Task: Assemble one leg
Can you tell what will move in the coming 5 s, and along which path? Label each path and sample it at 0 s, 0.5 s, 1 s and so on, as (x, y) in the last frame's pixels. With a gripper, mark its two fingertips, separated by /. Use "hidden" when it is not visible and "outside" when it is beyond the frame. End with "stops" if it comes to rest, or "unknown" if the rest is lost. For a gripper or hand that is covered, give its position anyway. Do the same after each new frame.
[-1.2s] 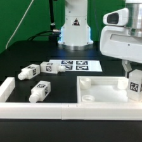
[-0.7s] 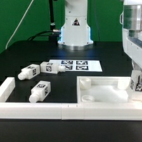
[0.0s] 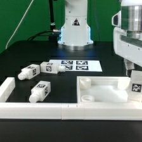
gripper: (133, 78)/outside (127, 79)/outside (128, 80)/outside (133, 80)/outside (136, 80)/(141, 84) (129, 79)/outside (125, 81)/outside (129, 82)/outside (131, 82)/outside (131, 81)/(137, 85) (129, 78)/outside

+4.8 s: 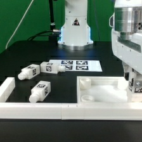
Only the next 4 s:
white table leg with tags: (136, 87) (136, 87) (136, 87) (136, 87) (136, 87) (137, 88) (136, 88) (133, 88) (132, 88)
gripper: (130, 80)/(136, 85) (129, 77)/outside (123, 82)/outside (130, 82)/outside (132, 81)/outside (135, 81)/(140, 85) (137, 81)/(138, 85) (136, 81)/(133, 85) (139, 77)/(135, 85)

